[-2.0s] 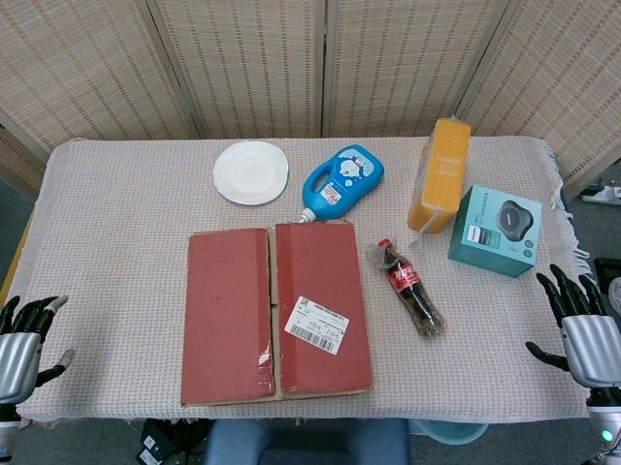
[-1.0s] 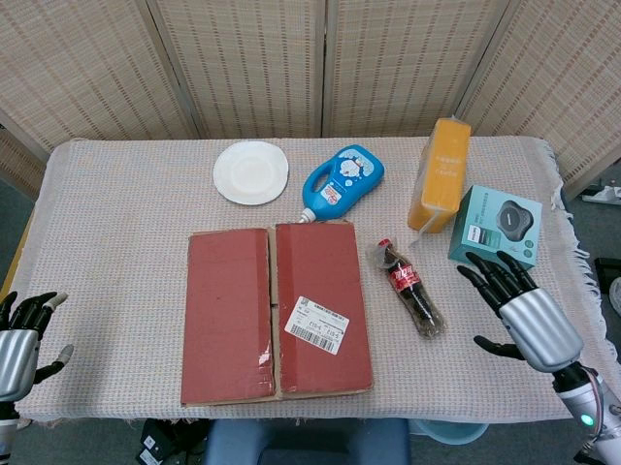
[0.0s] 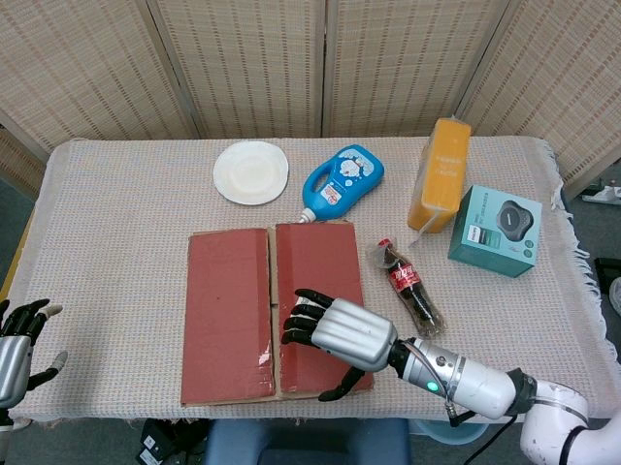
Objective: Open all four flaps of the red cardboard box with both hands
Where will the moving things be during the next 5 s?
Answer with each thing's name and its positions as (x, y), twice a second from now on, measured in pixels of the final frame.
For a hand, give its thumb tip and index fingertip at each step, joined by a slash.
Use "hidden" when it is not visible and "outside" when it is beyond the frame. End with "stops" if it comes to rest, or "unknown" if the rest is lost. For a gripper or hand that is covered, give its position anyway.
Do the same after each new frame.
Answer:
left robot hand: (65, 354)/(61, 308) (63, 356)/(58, 311) (64, 356)/(57, 311) (66, 353)/(60, 309) (76, 343)/(73, 298) (99, 334)/(101, 287) (161, 332)/(172, 281) (231, 352)/(248, 301) (272, 373)/(291, 326) (275, 378)/(289, 331) (262, 376)/(270, 329)
right robot hand: (320, 398)/(282, 340) (297, 411)/(265, 362) (297, 403)/(270, 359) (297, 400)/(275, 356) (327, 387)/(314, 339) (387, 388)/(389, 343) (440, 379)/(451, 340) (465, 368)/(480, 334) (473, 363)/(488, 330) (479, 361)/(493, 329) (483, 360)/(498, 329)

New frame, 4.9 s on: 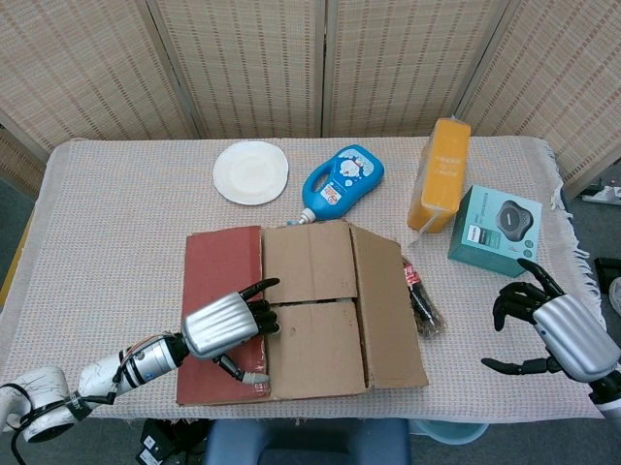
left robot hand: (269, 378)/(277, 331) (237, 370)/(242, 319) (200, 358)/(202, 309) (150, 331)/(147, 285) (130, 312)/(129, 267) (144, 315)/(147, 261) (146, 323)/(150, 269) (147, 327)/(151, 274) (144, 324)/(148, 272) stops
right robot hand: (483, 360)/(498, 329) (484, 358)/(500, 326) (483, 357)/(499, 324) (476, 357)/(489, 319) (449, 358)/(439, 299) (397, 337)/(361, 269) (350, 319)/(310, 258) (316, 306)/(276, 251) (305, 275)/(271, 212) (317, 217)/(298, 148) (342, 200)/(333, 128)

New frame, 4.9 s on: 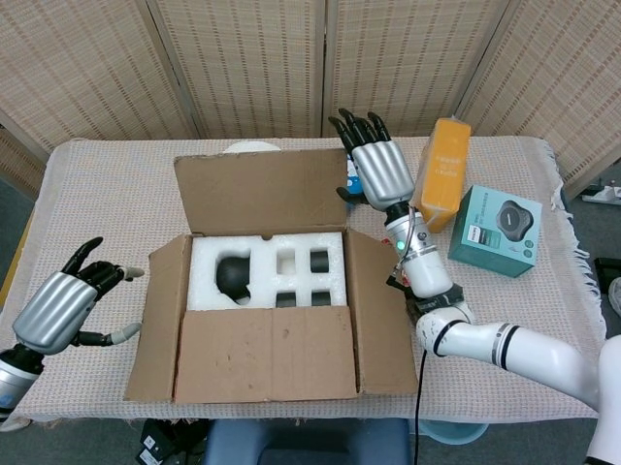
left robot hand: (140, 325)/(144, 272) (143, 324)/(147, 271) (148, 327)/(152, 274) (149, 327)/(153, 276) (151, 326)/(155, 278) (153, 325)/(157, 278) (157, 327)/(161, 277) (160, 327)/(163, 276) (160, 326)/(163, 276) (142, 317)/(141, 268) (112, 307)/(104, 260)
right robot hand: (338, 190)/(330, 118) (361, 241)/(347, 167) (367, 326)/(336, 255) (356, 351)/(323, 282) (343, 354)/(310, 288) (335, 361)/(302, 294) (337, 368)/(301, 294) (396, 408)/(324, 337) (427, 449)/(337, 390) (429, 435)/(358, 367) (442, 387)/(412, 302)

